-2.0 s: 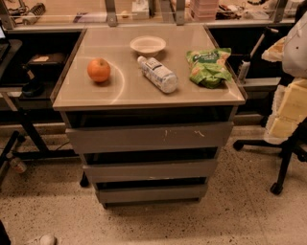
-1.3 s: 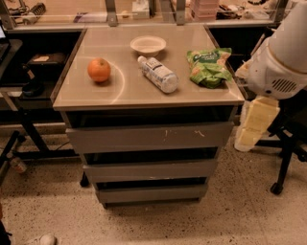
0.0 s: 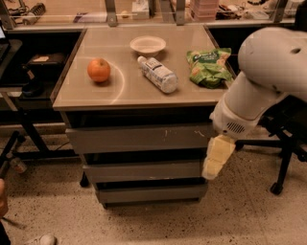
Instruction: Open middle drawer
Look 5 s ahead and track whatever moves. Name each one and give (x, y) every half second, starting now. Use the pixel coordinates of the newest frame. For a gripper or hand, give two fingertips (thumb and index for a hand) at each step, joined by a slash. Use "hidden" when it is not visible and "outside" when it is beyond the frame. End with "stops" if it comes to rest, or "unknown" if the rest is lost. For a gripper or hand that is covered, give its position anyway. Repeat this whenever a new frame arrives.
robot gripper: (208, 178)/(205, 172) (188, 199)/(186, 194) (178, 209)/(176, 204) (176, 208)/(173, 203) (167, 204)/(165, 200) (163, 199)/(161, 195) (160, 199)/(158, 195) (156, 200)/(154, 196) (153, 197)/(151, 193) (151, 194)/(149, 190) (150, 191)/(148, 188)
human hand: (1, 180)/(4, 190) outside outside outside (0, 180)/(3, 191) outside outside outside outside (1, 176)/(4, 189) (11, 183)/(14, 194)

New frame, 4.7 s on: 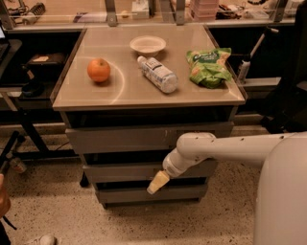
grey drawer: (150, 164) (150, 164) (150, 164) (150, 165) (150, 169) (150, 170) (150, 170) (151, 172) (151, 176) stops
robot gripper: (151, 193)/(149, 189) (150, 191)/(148, 187) (152, 187)/(150, 184) (156, 185)/(154, 181) (159, 184)/(157, 180) (158, 185)/(157, 181) (159, 186)/(157, 182) (160, 189)/(158, 185) (161, 196)/(159, 191) (161, 197)/(159, 193) (162, 199)/(160, 194)
human hand: (1, 176)/(4, 189) (17, 187)/(19, 196) (16, 196)/(19, 203) (9, 201)/(13, 208) outside outside outside outside outside outside outside

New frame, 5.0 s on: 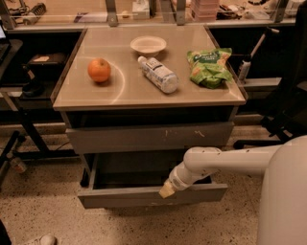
grey drawer: (152, 177) (152, 179) (152, 180) (152, 182) (152, 184) (153, 186) (153, 188) (153, 188) (153, 189) stops
robot gripper: (162, 199)/(160, 194) (162, 202)/(160, 198) (162, 206)/(160, 201) (162, 209)/(160, 205) (163, 213)/(161, 209) (164, 217)/(162, 212) (165, 220)/(163, 215) (165, 220)/(163, 215) (165, 222)/(163, 217) (165, 223)/(163, 219) (165, 225)/(163, 220)

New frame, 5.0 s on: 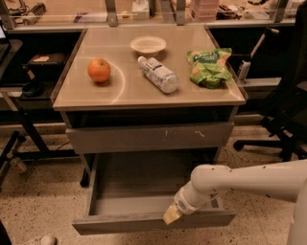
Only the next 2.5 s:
grey drawer: (153, 191) (153, 193) (153, 195) (153, 198) (153, 202) (153, 207)
robot gripper: (165, 225)/(163, 220) (166, 226)/(164, 221) (168, 227)/(166, 222) (169, 230)/(167, 225) (171, 236)/(169, 231) (173, 242)/(170, 237)

